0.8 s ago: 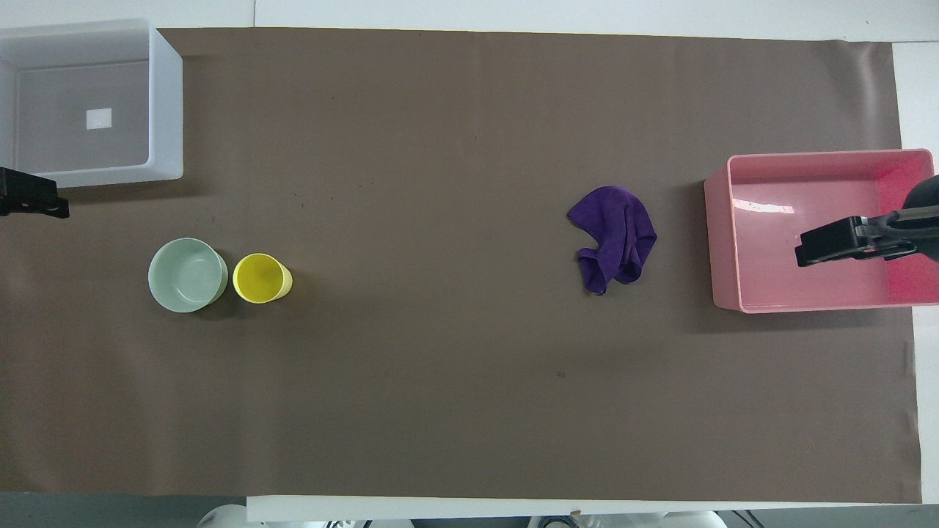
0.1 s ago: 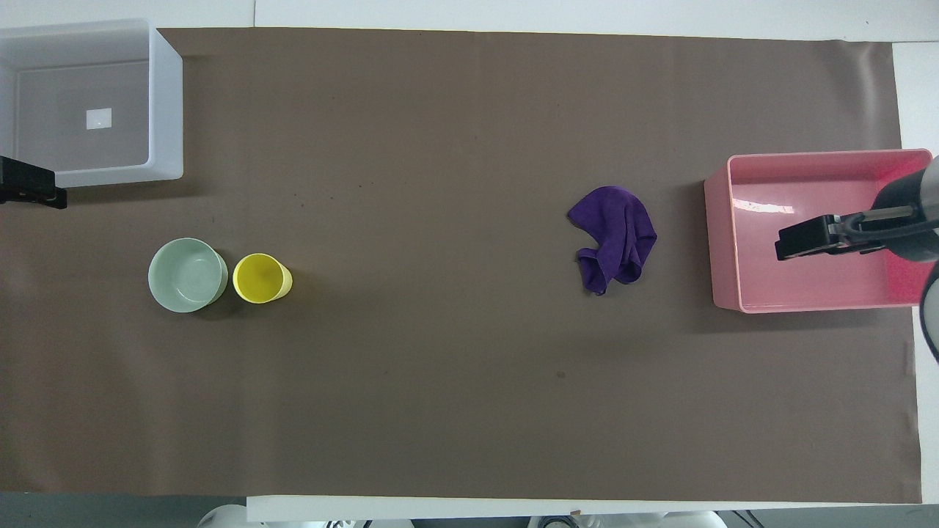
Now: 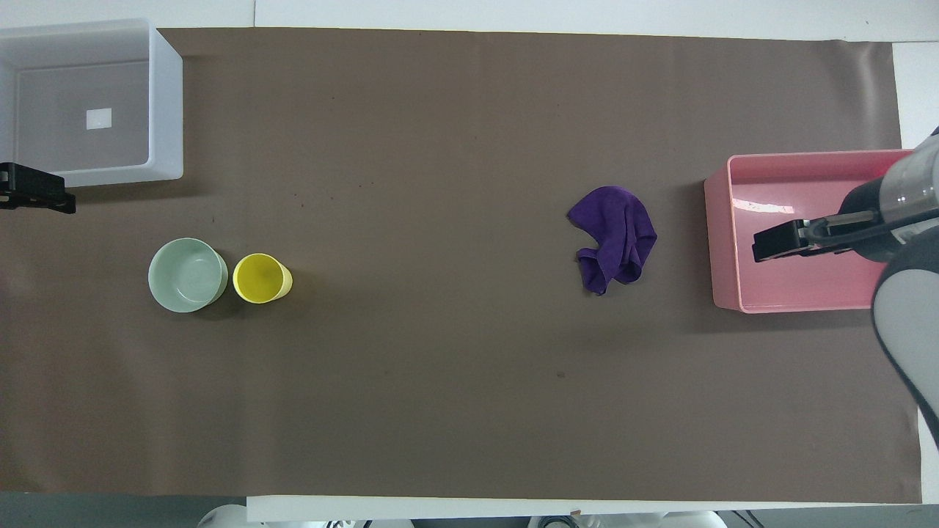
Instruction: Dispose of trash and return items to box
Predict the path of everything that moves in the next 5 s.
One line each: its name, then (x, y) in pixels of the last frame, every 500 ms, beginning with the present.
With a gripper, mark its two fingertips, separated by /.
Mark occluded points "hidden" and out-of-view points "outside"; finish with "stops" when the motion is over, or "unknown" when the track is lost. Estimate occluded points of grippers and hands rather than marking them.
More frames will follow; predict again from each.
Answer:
pale green bowl: (188, 274) (188, 274) (188, 274) (193, 280) (132, 237) (64, 140) (69, 106) (90, 100) (98, 97) stops
purple cloth: (613, 238) (613, 238) (613, 238) (613, 238) (615, 234) (646, 228) (759, 233) (800, 233) (791, 237) (776, 245) (776, 245)
robot's left gripper: (67, 204)/outside (147, 267)/(89, 277) (174, 285)/(129, 296) (161, 289)/(159, 290) (101, 264)/(99, 264) (2, 145)/(1, 146) (36, 121)/(35, 122) (70, 106)/(57, 113) (54, 99)/outside (151, 223)/(83, 235) (255, 276)/(196, 286)
robot's right gripper: (837, 240)/(762, 248) (722, 229)/(663, 243) (677, 221)/(625, 235) (648, 214)/(602, 225) (626, 218)/(618, 220) (652, 208)/(646, 209) (788, 215)/(781, 216) (852, 211)/(845, 213) (814, 218)/(808, 219) (828, 216)/(789, 225) (832, 196)/(774, 211)

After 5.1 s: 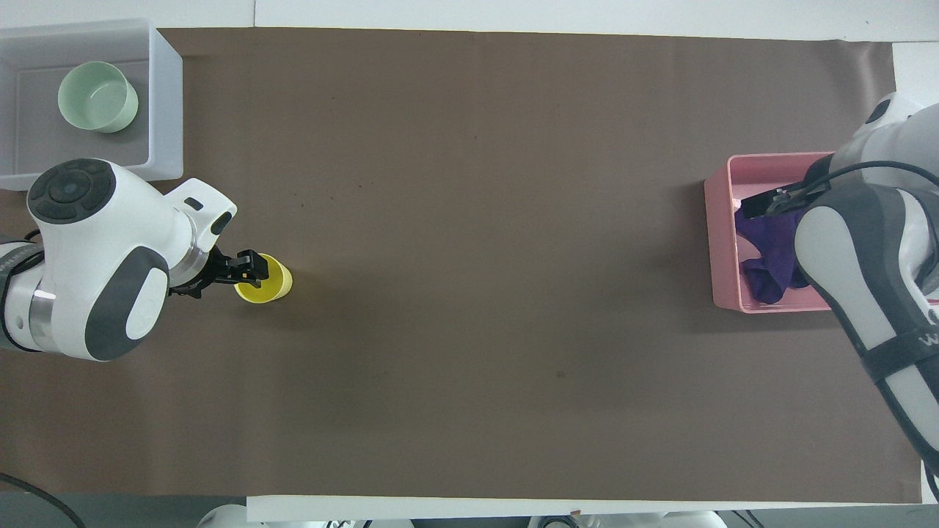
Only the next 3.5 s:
yellow cup: (263, 277) (262, 276) (223, 222) (85, 106) (64, 91) (85, 95) stops
robot's left gripper: (254, 279)/(199, 289) (246, 277)/(231, 281) (202, 232)/(200, 233) (26, 108)/(23, 109) (40, 96)/(39, 97) (59, 97)/(52, 101) (61, 87)/(10, 111) (77, 220)/(8, 232)
robot's right gripper: (811, 192)/(752, 205) (786, 198)/(721, 207) (858, 229)/(781, 239) (874, 241)/(795, 252) (882, 242)/(803, 253) stops

